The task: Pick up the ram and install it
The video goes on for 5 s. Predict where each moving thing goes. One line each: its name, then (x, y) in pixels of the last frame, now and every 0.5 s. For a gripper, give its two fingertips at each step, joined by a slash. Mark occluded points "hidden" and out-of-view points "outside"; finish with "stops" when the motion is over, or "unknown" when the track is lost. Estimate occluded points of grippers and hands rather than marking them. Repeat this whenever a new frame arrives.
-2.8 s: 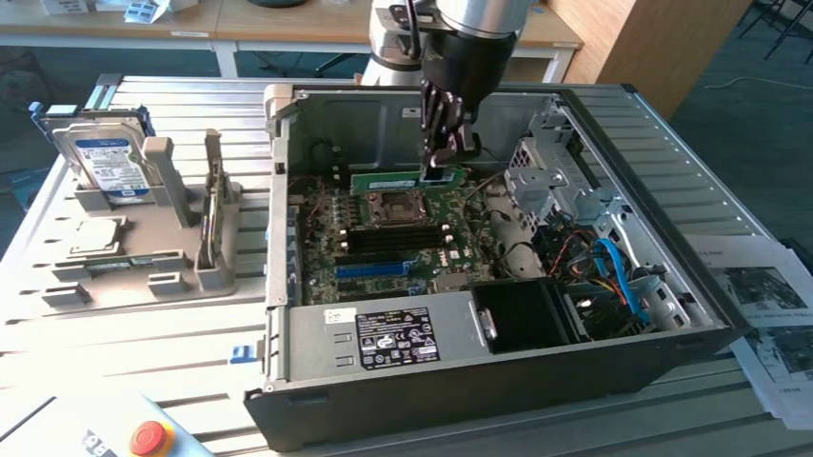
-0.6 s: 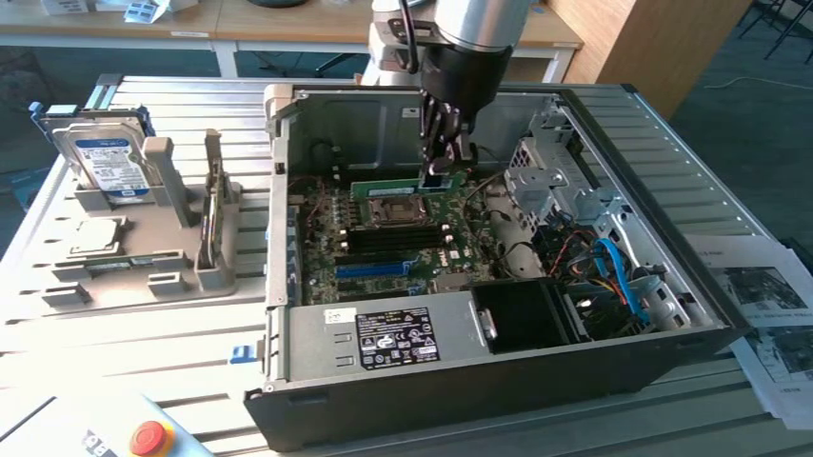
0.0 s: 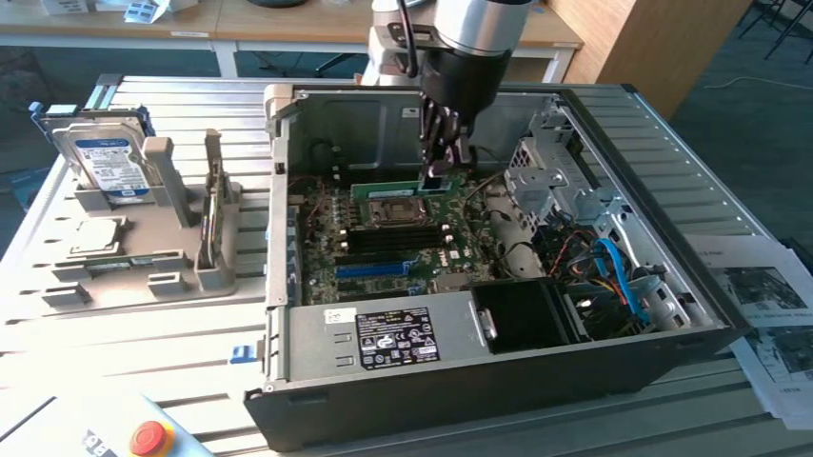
green RAM stick: (406, 190) (406, 194) (405, 197) (405, 199) (404, 202) (404, 205) (404, 208) (403, 211) (402, 214) stops
robot gripper: (432, 189)/(432, 184) (431, 193)/(431, 188) (430, 196)/(430, 191) (429, 198)/(429, 193) (429, 201)/(429, 196) (429, 203)/(429, 198) (428, 205)/(428, 200) (427, 208)/(427, 203) (426, 211)/(426, 206) stops

